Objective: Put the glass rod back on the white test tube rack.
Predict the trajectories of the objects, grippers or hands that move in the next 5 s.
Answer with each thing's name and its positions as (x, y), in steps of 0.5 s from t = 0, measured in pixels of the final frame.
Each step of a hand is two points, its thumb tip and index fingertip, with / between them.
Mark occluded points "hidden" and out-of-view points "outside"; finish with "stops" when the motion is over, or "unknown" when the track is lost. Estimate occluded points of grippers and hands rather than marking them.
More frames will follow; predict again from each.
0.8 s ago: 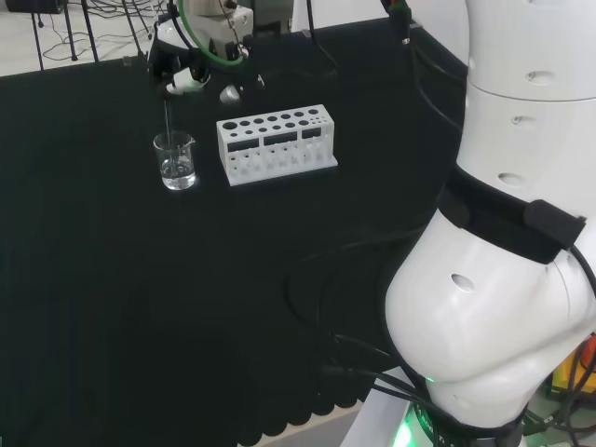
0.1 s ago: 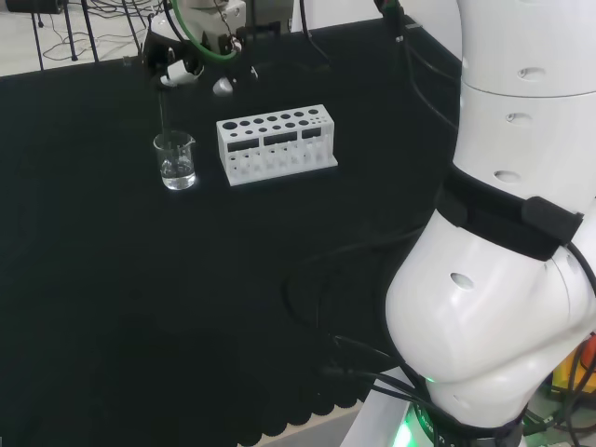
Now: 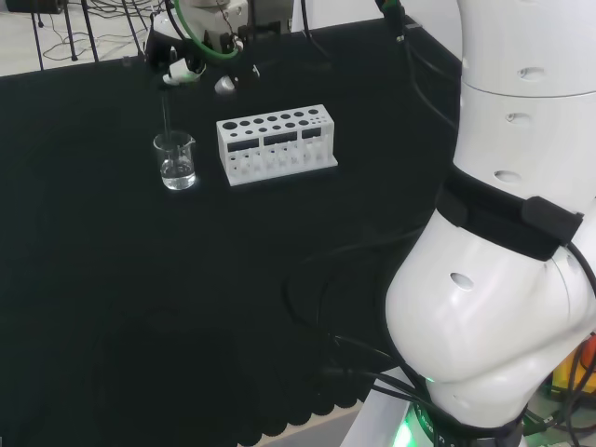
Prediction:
glass rod: (167, 123) (176, 109) (189, 84) (219, 64) (258, 52) (263, 60) (256, 69) (259, 73) (263, 77) (263, 84) (261, 93)
five-fingered robot hand: (165, 83)/(156, 75) (174, 67)/(166, 61) (191, 36)/(183, 30) (223, 17)/(216, 11) (263, 7)/(256, 1) (267, 14)/(261, 8) (260, 23)/(254, 16) (263, 28)/(257, 20) (267, 33)/(260, 25) (266, 40)/(259, 33) (262, 50)/(255, 42)

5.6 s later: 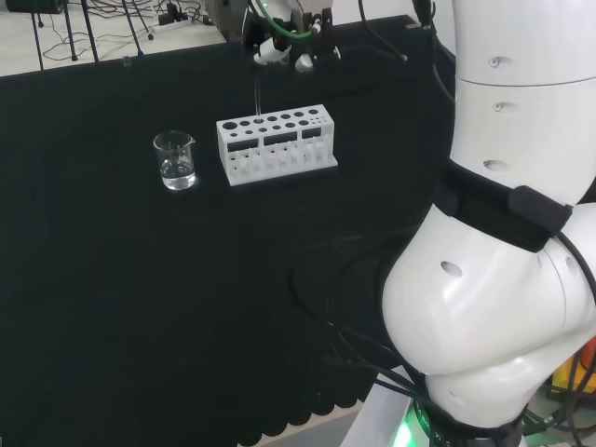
five-fingered robot hand: (257, 62)/(250, 53) (258, 66)/(251, 56) (257, 69)/(248, 54) (258, 69)/(241, 41) (260, 70)/(236, 29) (260, 70)/(236, 29) (261, 71)/(237, 29) (265, 73)/(241, 32) (267, 74)/(244, 34) (269, 75)/(248, 36) (262, 71)/(240, 34)

